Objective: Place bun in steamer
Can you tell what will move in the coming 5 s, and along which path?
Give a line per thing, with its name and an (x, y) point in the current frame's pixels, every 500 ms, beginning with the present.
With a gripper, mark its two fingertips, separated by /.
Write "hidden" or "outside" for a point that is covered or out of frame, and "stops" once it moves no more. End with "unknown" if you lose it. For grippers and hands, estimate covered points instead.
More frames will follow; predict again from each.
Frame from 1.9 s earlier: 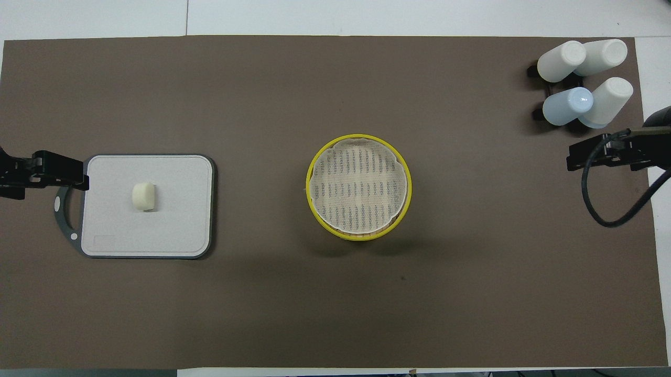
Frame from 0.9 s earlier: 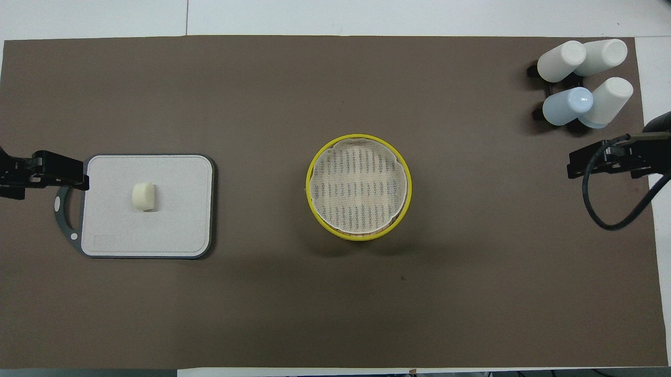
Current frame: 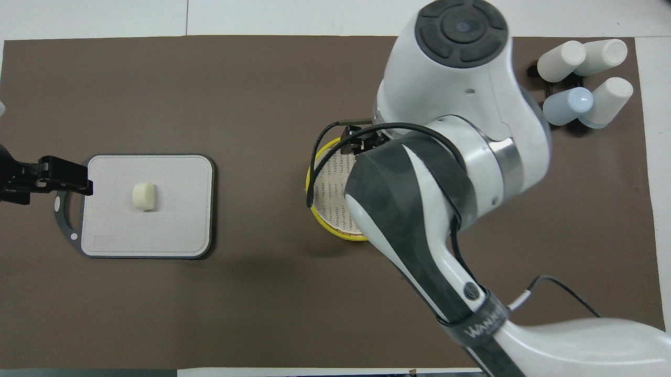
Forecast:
white bun: (144, 196) (144, 196) (144, 196) (146, 196) (157, 190) (180, 177) (203, 163) hidden hidden hidden (344, 191)
yellow-rimmed woven steamer lid: (359, 186) (359, 186) (359, 186) (359, 186) (374, 179) (413, 161) (453, 142) (525, 144) (545, 148) (541, 147) (522, 145)
robot's left gripper: (95, 189)/(38, 198) (124, 204)/(79, 210) (159, 196)/(122, 199) (161, 198)/(133, 200) (151, 199)/(146, 199) (148, 184)/(142, 185) (228, 162)/(221, 164) (337, 185)/(329, 189) (352, 191)/(343, 195) (363, 186)/(331, 198) (275, 152)/(233, 170)
robot's right gripper: (386, 148)/(338, 149) (311, 174)/(268, 177) (319, 174)/(277, 176) (318, 186)/(289, 187) (308, 189)/(305, 189) (312, 184)/(309, 184) (413, 147)/(409, 147) (473, 160)/(468, 161) (471, 167)/(467, 168) (472, 168)/(467, 169) (459, 160)/(455, 160)

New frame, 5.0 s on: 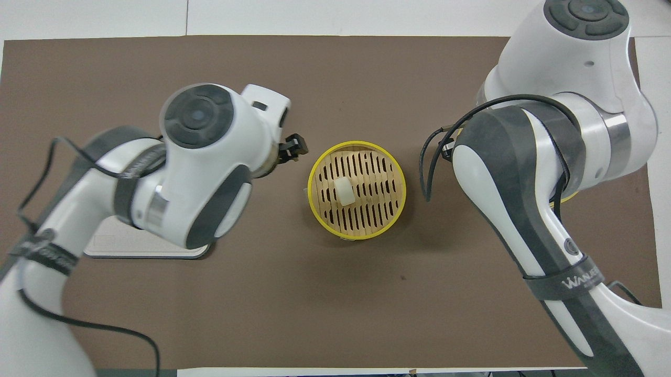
yellow-rimmed woven steamer lid: (533, 142) (408, 171) (365, 174) (358, 178) (353, 181) (355, 182) (357, 183) stops
robot's left gripper: (291, 155)/(250, 173) (150, 160)/(98, 173) (110, 185)/(54, 193) (102, 187)/(46, 197) (101, 181)/(45, 191) (104, 176)/(48, 183) (99, 172)/(43, 179) stops
robot's right gripper: (463, 162)/(459, 163) (350, 178)/(346, 178) (314, 176)/(310, 176) (310, 180)/(306, 180) (304, 187)/(301, 187) (306, 186)/(303, 187) (309, 189)/(306, 189) (311, 192)/(307, 192) (316, 195)/(306, 196) (322, 194)/(299, 197) (342, 179)/(300, 180)

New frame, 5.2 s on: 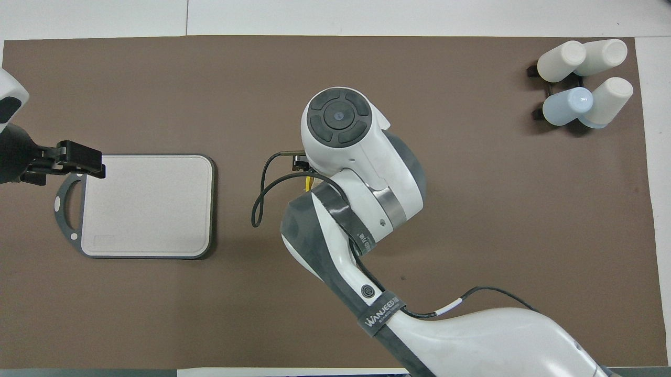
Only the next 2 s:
robot's right gripper: (354, 169)/(311, 168) (450, 143)/(401, 138) (583, 162)/(526, 158) (616, 185)/(558, 183) (630, 172)/(573, 173)

